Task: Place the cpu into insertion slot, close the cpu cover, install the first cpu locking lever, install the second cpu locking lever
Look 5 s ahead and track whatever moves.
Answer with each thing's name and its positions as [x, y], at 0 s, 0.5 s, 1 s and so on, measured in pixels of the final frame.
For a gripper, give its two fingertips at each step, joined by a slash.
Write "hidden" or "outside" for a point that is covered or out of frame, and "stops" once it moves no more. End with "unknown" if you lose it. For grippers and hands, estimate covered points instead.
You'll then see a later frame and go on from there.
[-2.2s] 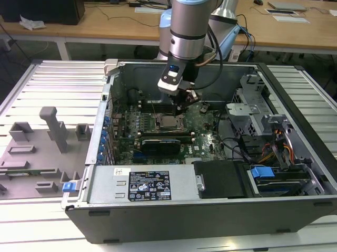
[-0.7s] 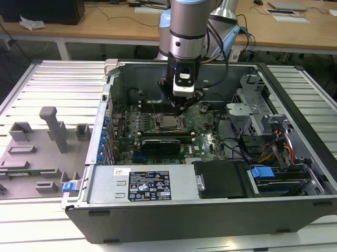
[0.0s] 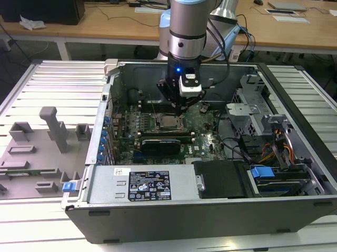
gripper: [178, 114]/[178, 114] [179, 114]/[179, 114] [179, 114]/[179, 114] [179, 114]/[179, 114] [179, 114]/[179, 114] [177, 115]/[177, 115] [174, 116]/[174, 116] [172, 117]/[172, 117] [170, 117]/[170, 117] [167, 118]/[167, 118] [164, 118]/[164, 118]

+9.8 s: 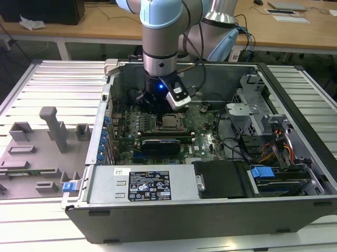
gripper: [160, 122]/[160, 122] [161, 122]/[161, 122] [162, 120]/[161, 120] [162, 118]/[162, 118] [168, 118]/[168, 118] [171, 118]/[171, 118] [171, 114]/[171, 114] [172, 112]/[172, 112] stops

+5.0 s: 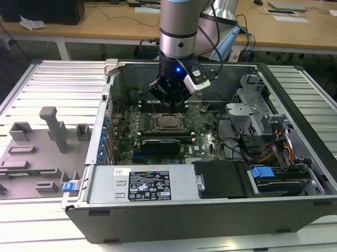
gripper: [172, 112]/[172, 112] [169, 112]/[169, 112] [166, 112]/[165, 112] [163, 112]/[162, 112] [156, 112]/[156, 112] [151, 111]/[151, 111] [149, 109]/[149, 109] [147, 105]/[147, 105] [146, 101]/[146, 101] [146, 100]/[146, 100] [151, 100]/[150, 100]

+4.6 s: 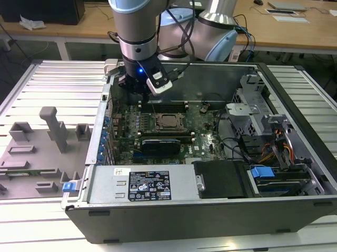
second metal CPU locking lever: [153, 105] [157, 106] [161, 108] [166, 109] stops
gripper: [146, 100]/[146, 100] [152, 100]/[151, 100] [159, 100]/[159, 100] [162, 101]/[162, 101] [167, 101]/[167, 101] [170, 102]/[169, 102] [170, 103]/[170, 103] stops

